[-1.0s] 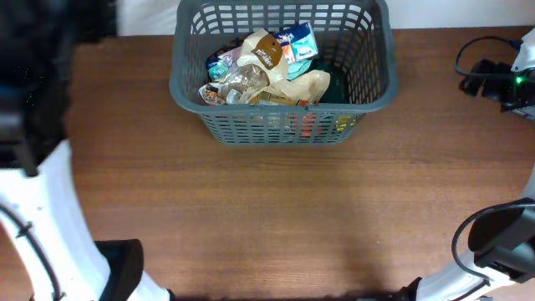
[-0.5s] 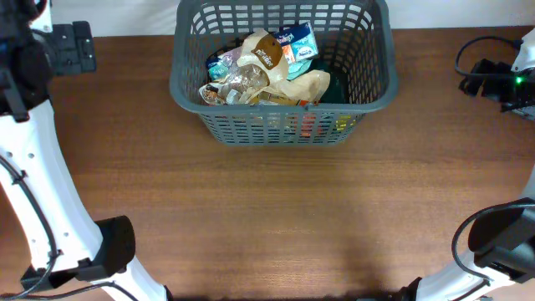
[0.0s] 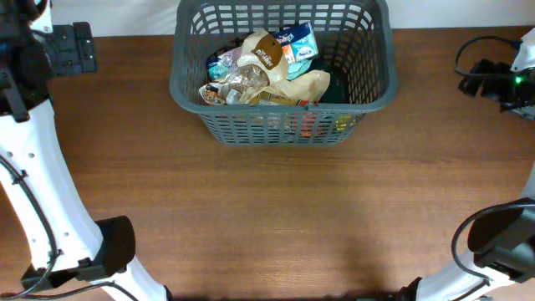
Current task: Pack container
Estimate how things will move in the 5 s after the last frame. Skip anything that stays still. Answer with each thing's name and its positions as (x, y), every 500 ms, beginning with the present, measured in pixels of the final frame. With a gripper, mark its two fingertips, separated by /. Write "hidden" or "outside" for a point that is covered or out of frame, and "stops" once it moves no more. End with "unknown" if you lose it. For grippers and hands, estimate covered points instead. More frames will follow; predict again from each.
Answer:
robot's left gripper: (9, 49)/(78, 44) (9, 49)/(78, 44) (9, 50)/(78, 45) (8, 50)/(77, 45) (8, 50)/(77, 44) (8, 50)/(77, 44) (8, 50)/(77, 44) (7, 67)/(78, 61) (84, 148)/(143, 143) (129, 189)/(176, 187) (132, 193)/(179, 190)
robot's right gripper: (460, 85)/(501, 101) (406, 72)/(452, 74) (451, 61)/(518, 62) (420, 166)/(472, 174) (406, 179)/(452, 185) (399, 179)/(445, 183) stops

